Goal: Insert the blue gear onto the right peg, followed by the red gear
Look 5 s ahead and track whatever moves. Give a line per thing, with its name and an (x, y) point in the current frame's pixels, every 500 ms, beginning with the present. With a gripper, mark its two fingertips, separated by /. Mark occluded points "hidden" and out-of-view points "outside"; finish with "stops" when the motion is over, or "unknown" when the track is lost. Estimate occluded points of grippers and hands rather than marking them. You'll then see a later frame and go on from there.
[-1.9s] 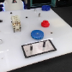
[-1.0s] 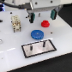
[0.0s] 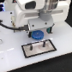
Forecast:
blue gear: (38, 35) (38, 35) (39, 34) (41, 32) (45, 34) (47, 37) (47, 41) (46, 39) (45, 40) (46, 41) (45, 45)
robot gripper: (30, 37)/(49, 33) (30, 38)/(48, 34) (33, 38)/(47, 35) (35, 36)/(49, 33) (37, 38)/(52, 35) (39, 42)/(56, 38) (39, 45)/(55, 41) (39, 43)/(55, 40) (38, 45)/(54, 41) (38, 46)/(54, 42) (38, 49)/(53, 46)

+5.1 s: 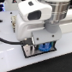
red gear: hidden hidden hidden (45, 24) (45, 24) (45, 24) (46, 24) (46, 24) (47, 23) (48, 22) (48, 21)
robot gripper: (38, 50)/(53, 46) (36, 45)/(54, 41) (35, 41)/(56, 36) (34, 32)/(54, 28) (36, 25)/(54, 22) (39, 24)/(55, 21) (39, 27)/(55, 24) (40, 27)/(53, 25) (43, 26)/(51, 25) (43, 25)/(52, 24) (43, 24)/(54, 22)

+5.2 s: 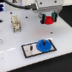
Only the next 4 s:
red gear: (49, 20) (50, 27) (50, 34) (50, 38) (49, 39) (48, 40) (47, 41) (46, 42) (46, 44)
robot gripper: (44, 24)/(54, 22) (44, 31)/(56, 29) (44, 38)/(57, 36) (44, 42)/(56, 39) (43, 43)/(55, 40) (42, 44)/(54, 41) (42, 45)/(54, 42) (41, 46)/(52, 44) (40, 47)/(51, 45)

